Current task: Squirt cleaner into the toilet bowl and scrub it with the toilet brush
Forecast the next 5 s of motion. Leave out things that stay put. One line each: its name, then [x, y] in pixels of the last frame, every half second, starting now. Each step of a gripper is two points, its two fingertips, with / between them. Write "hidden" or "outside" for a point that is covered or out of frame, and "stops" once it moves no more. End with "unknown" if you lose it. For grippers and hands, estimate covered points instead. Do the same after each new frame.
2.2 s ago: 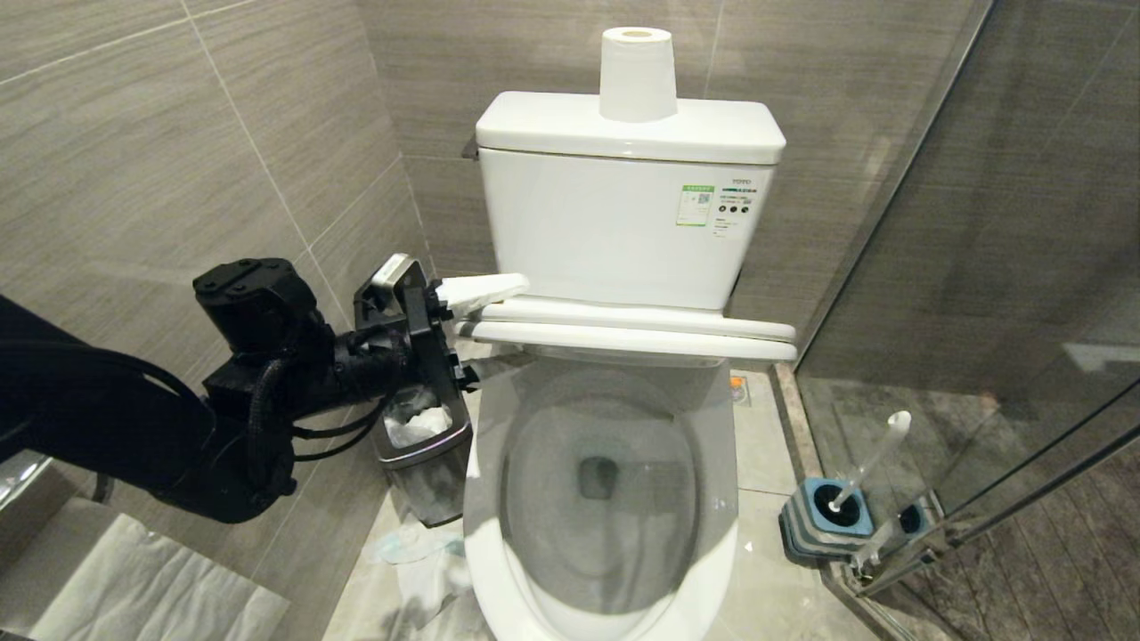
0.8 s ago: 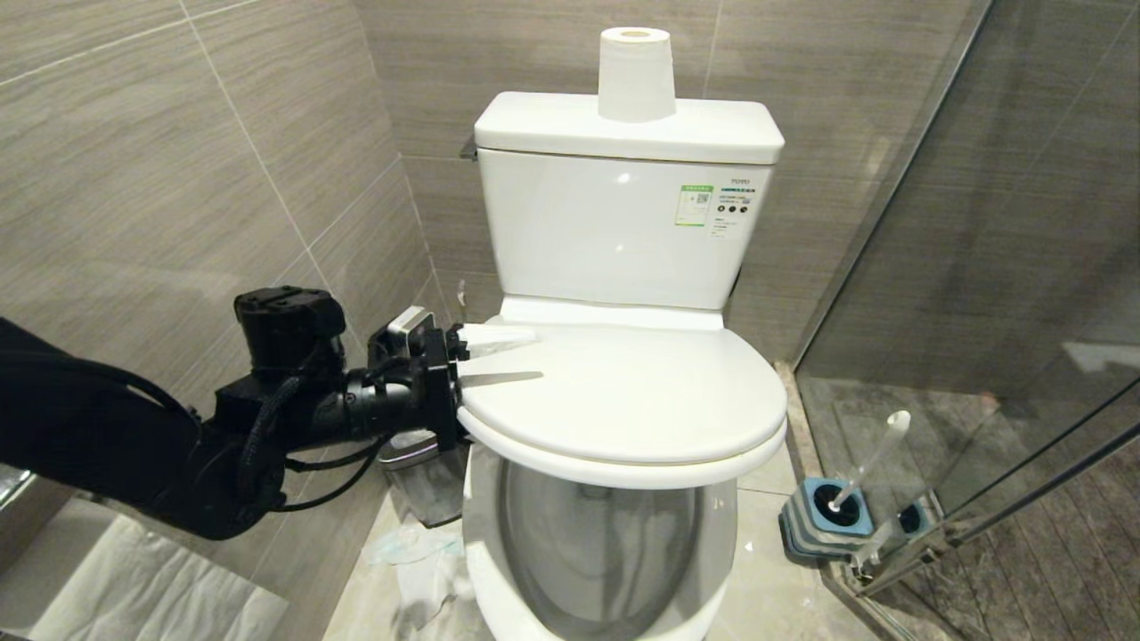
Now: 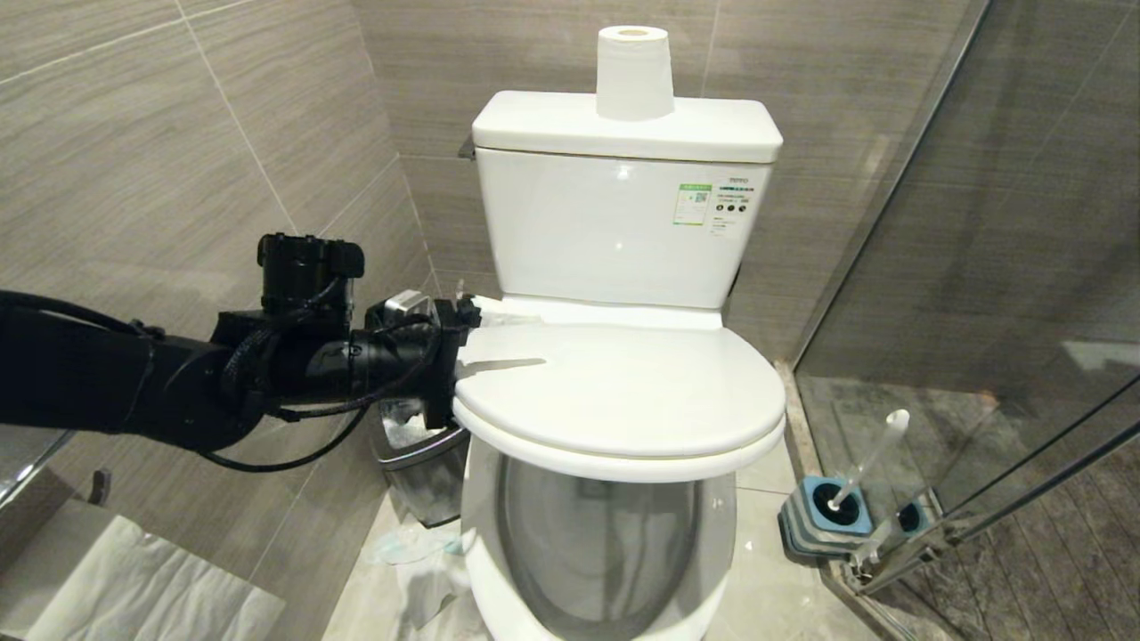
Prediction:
white toilet lid and seat: [618, 399] [622, 366] [623, 326] [625, 305] [625, 287] [625, 255] [625, 247] [625, 243] [625, 242] [625, 232] [625, 215]
robot's left gripper: [517, 392]/[541, 307] [513, 360]/[532, 262] [518, 329]/[533, 227] [518, 309]/[532, 203] [519, 295]/[530, 188] [525, 260]/[530, 145] [525, 246]/[530, 128] [523, 234]/[529, 109] [522, 221]/[529, 89] [523, 201]/[529, 63] [530, 174]/[534, 34]

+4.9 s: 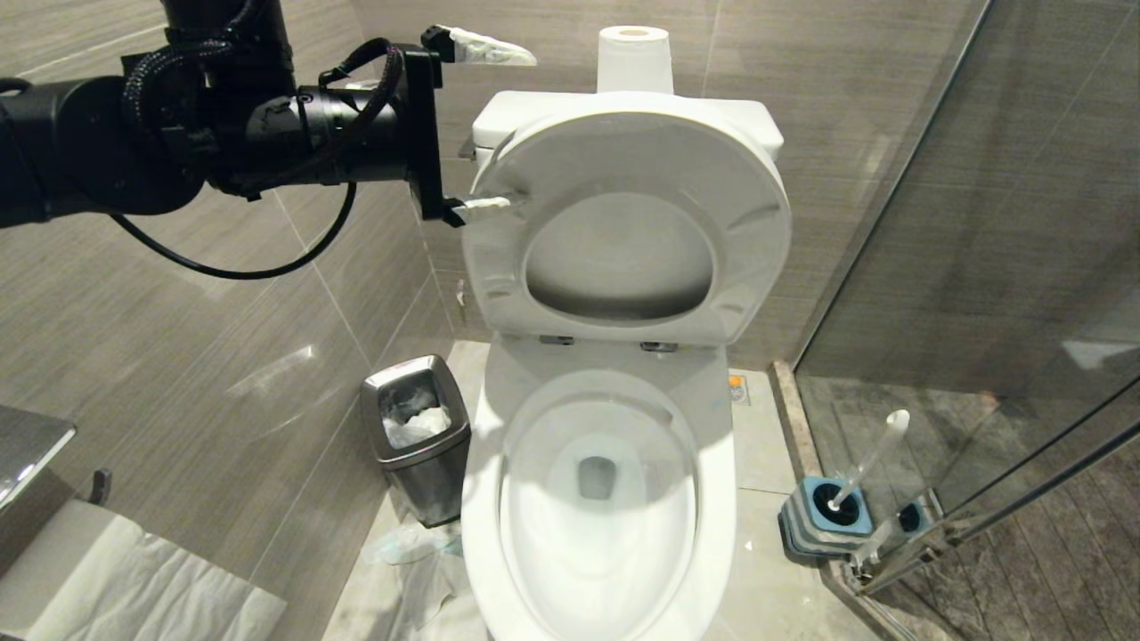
white toilet lid and seat: [625, 221] [625, 201] [627, 194] [626, 185] [626, 175] stops
robot's left gripper: [526, 183]/[532, 44] [537, 146]/[536, 3] [538, 127]/outside [545, 116]/outside [548, 128]/[558, 34] [544, 156]/[564, 88] [548, 172]/[570, 114] [549, 182]/[571, 132] [544, 198]/[564, 154] [536, 208]/[555, 167] [533, 211]/[553, 178]

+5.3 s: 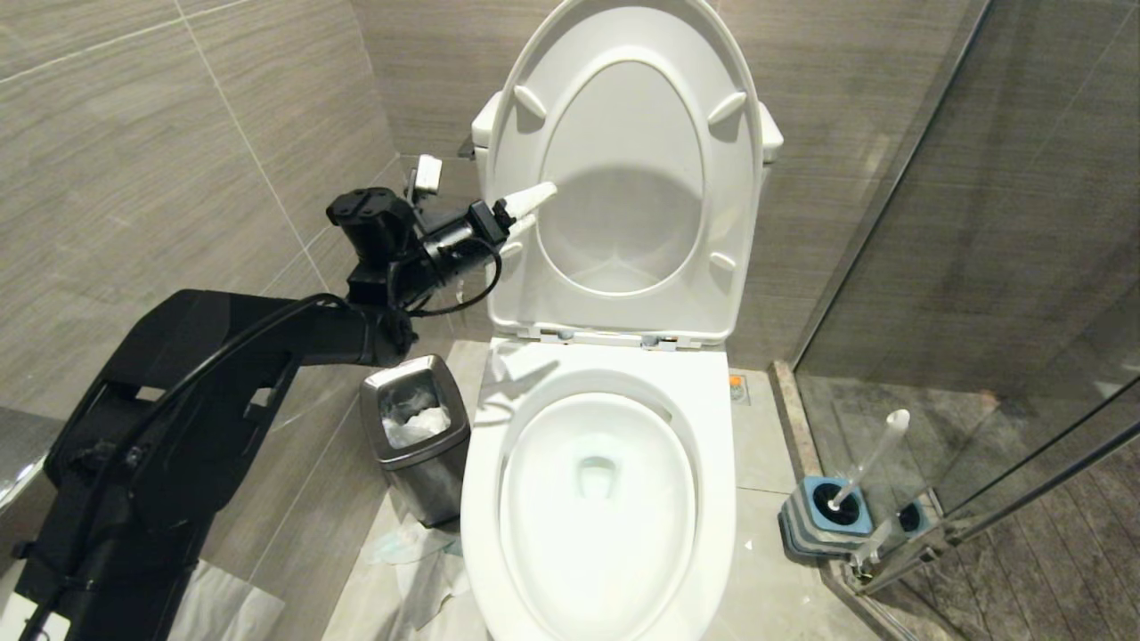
robot's left gripper: [532, 209]/[554, 180] [531, 209]/[558, 188] [526, 202]/[556, 184] [505, 177]/[529, 143] [489, 153]/[510, 107] [487, 106]/[499, 82] [503, 99]/[504, 98] [524, 129]/[525, 128] [514, 136]/[515, 135] [522, 131]/[524, 131] [502, 141]/[504, 141]

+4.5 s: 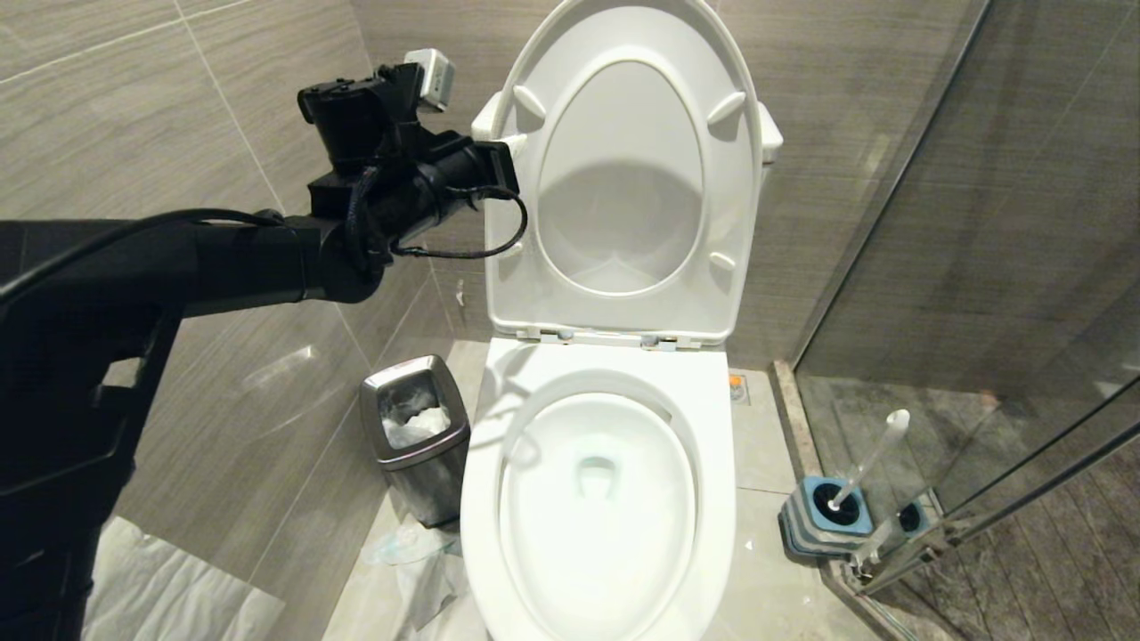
white toilet lid and seat: [622, 167] [622, 167] [625, 156] [628, 145] [629, 141] [629, 132] stops
robot's left gripper: [522, 131]/[524, 131] [500, 141]/[502, 141] [488, 144]/[490, 144] [502, 149]/[503, 149] [507, 151]/[509, 152] [513, 153]/[515, 153] [509, 140]/[511, 141] [514, 148]/[516, 148] [517, 156]/[519, 156] [484, 32]/[486, 32] outside

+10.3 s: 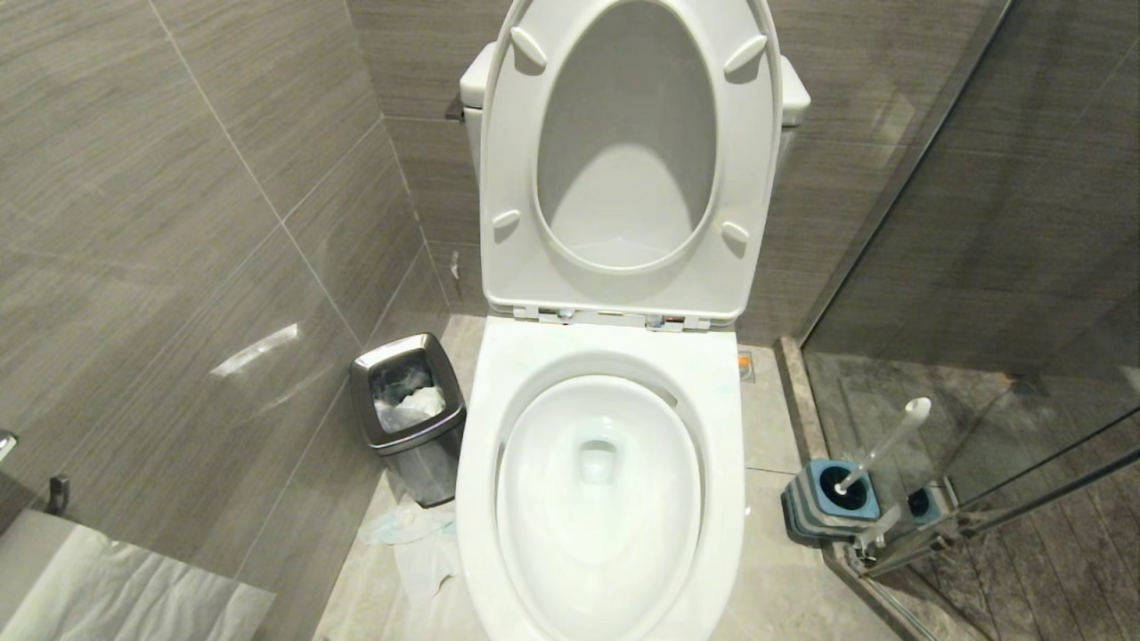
white toilet lid and seat: [629, 128] [629, 128] [629, 128] [629, 128] [629, 128] [629, 128] [629, 128] [629, 128] [629, 128] [640, 81] [647, 53]

